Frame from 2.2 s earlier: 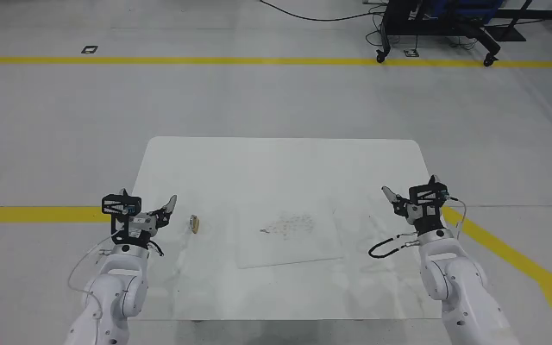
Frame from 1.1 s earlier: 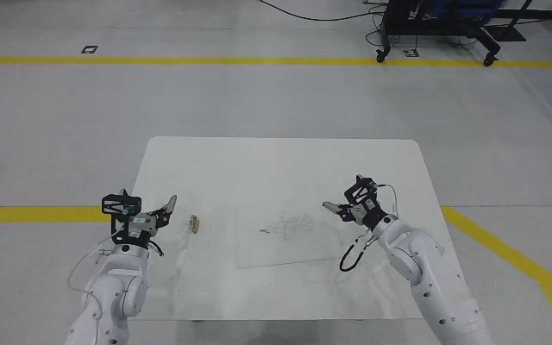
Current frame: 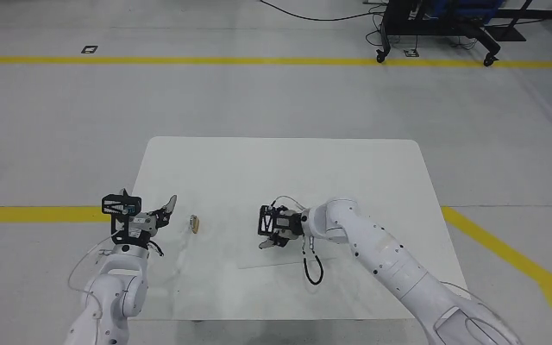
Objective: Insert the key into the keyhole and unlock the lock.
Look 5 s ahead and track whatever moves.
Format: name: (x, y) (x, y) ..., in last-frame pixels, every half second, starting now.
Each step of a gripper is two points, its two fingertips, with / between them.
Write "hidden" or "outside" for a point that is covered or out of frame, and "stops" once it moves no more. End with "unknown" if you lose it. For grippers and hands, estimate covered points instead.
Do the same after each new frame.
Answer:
small silver key: (265, 231) hidden hidden (256, 203) (260, 199) (262, 196) (259, 194) (256, 193) (251, 194) (247, 194) (244, 193)
robot's left gripper: (125, 192)/(180, 198) (125, 192)/(180, 198) (125, 192)/(180, 198) (125, 192)/(180, 198) (125, 189)/(182, 198) (196, 173)/(221, 188) (220, 181)/(216, 190) (238, 194)/(231, 200) (245, 197)/(244, 203) (247, 201)/(247, 201) (242, 197)/(242, 197)
robot's right gripper: (261, 250)/(265, 208) (259, 228)/(259, 228) (261, 217)/(261, 216) (253, 201)/(254, 201) (262, 189)/(262, 189) (266, 186)/(266, 185) (266, 184)/(266, 184) (256, 183)/(256, 183) (252, 182)/(252, 182) (250, 185)/(250, 185) (248, 189)/(248, 189)

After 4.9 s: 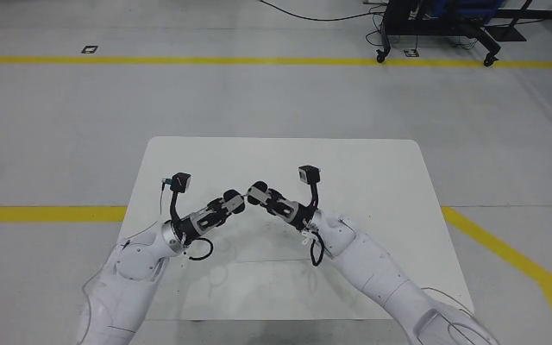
small silver key: (246, 195) (235, 184) (246, 192) (258, 219) (261, 223) (264, 222) (279, 209) (285, 206) (292, 202) (298, 199) (298, 199)
robot's left gripper: (243, 197)/(243, 197) (230, 188)/(230, 188) (240, 196)/(240, 196) (254, 222)/(254, 222) (256, 224)/(256, 224) (259, 227)/(259, 228) (244, 208)/(247, 220) (224, 191)/(232, 208) (168, 215)/(205, 241) (185, 214)/(209, 226) (187, 217)/(205, 224)
robot's right gripper: (249, 189)/(249, 189) (254, 198)/(249, 188) (255, 203)/(252, 190) (271, 220)/(272, 209) (264, 223)/(265, 219) (263, 222)/(263, 222) (282, 207)/(282, 207) (301, 198)/(301, 198) stops

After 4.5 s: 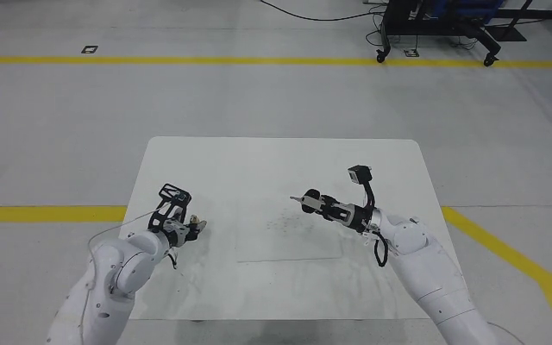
small silver key: (298, 199) (298, 199) (298, 199) (298, 199) (298, 199) (293, 196) (269, 183) (246, 182) (243, 185) (245, 190) (247, 193)
brass padlock: (194, 224) (194, 223) (194, 222) (194, 221) (203, 209) (216, 197) (231, 198) (233, 205) (232, 200) (232, 191) (232, 185)
robot's left gripper: (185, 214)/(209, 226) (187, 217)/(205, 224) (195, 220)/(196, 220) (192, 220)/(193, 220) (204, 201)/(204, 201) (214, 191)/(215, 191) (229, 198)/(229, 198) (229, 201)/(228, 201) (225, 197)/(225, 197) (230, 192)/(230, 192) (237, 178)/(237, 178)
robot's right gripper: (301, 198)/(301, 198) (301, 198)/(301, 198) (301, 198)/(301, 198) (301, 198)/(301, 198) (301, 198)/(301, 198) (299, 195)/(299, 195) (272, 180)/(272, 180) (250, 178)/(250, 178) (237, 194)/(237, 194) (245, 186)/(244, 186) (248, 191)/(248, 191)

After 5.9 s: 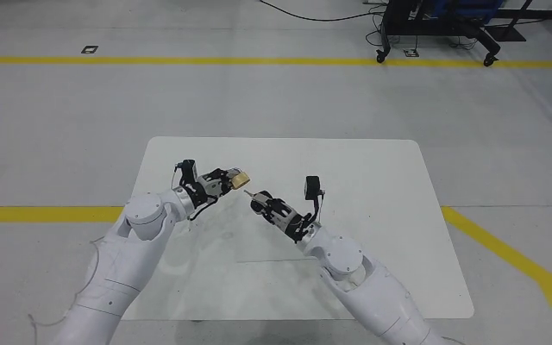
small silver key: (250, 194) (248, 192) (250, 191) (250, 187) (248, 184) (244, 184) (239, 184) hidden hidden (231, 180) (232, 182)
brass padlock: (238, 178) (237, 179) (238, 180) (239, 181) (240, 181) (235, 180) (231, 182) (229, 183) (229, 184) (227, 173) (228, 176)
robot's right gripper: (254, 194)/(254, 194) (253, 192)/(253, 192) (253, 189)/(253, 190) (252, 187)/(252, 187) (252, 183)/(252, 183) (250, 172)/(261, 193) (255, 169)/(248, 185) (238, 173)/(238, 173) (236, 178)/(236, 178) (244, 183)/(239, 195) (240, 180)/(233, 197)

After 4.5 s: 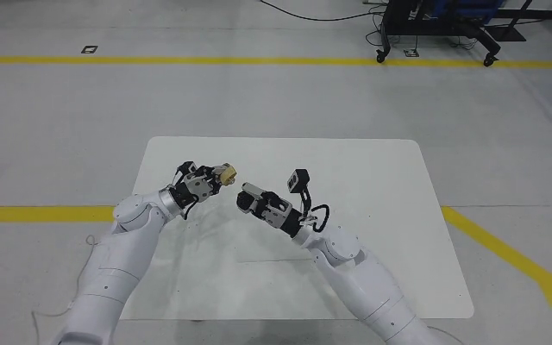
small silver key: (231, 180) (232, 182) (233, 185) (233, 185) (237, 179) (239, 178) (238, 182) (237, 186) (235, 189) (233, 192) (260, 218)
brass padlock: (227, 173) (228, 176) (228, 178) (229, 178) (229, 174) (229, 173) (230, 174) (231, 176) (230, 177) (228, 179) (260, 204)
robot's left gripper: (232, 166)/(232, 166) (235, 169)/(234, 169) (236, 171)/(236, 171) (237, 171)/(237, 171) (234, 167)/(234, 166) (232, 166)/(232, 166) (232, 167)/(232, 166) (232, 167)/(232, 166) (230, 166)/(229, 166) (229, 164)/(229, 163) (267, 192)/(267, 192)
robot's right gripper: (244, 183)/(239, 195) (240, 180)/(233, 197) (233, 187)/(232, 188) (229, 188)/(229, 188) (241, 177)/(240, 178) (240, 177)/(239, 178) (235, 179)/(229, 191) (235, 183)/(235, 184) (248, 176)/(248, 176) (257, 170)/(239, 204) (345, 168)/(314, 198)

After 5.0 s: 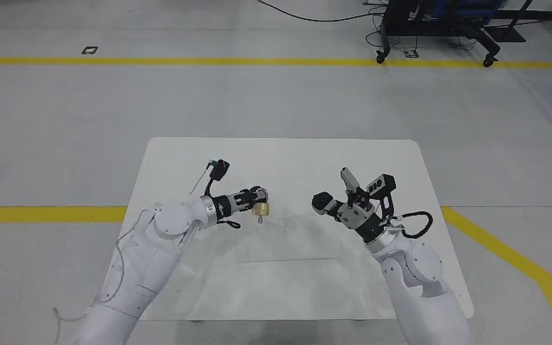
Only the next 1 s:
small silver key: (260, 218) (284, 229) (283, 229)
brass padlock: (260, 204) (279, 219) (279, 218)
robot's left gripper: (267, 192)/(267, 192) (279, 214)/(279, 214) (260, 207)/(283, 189)

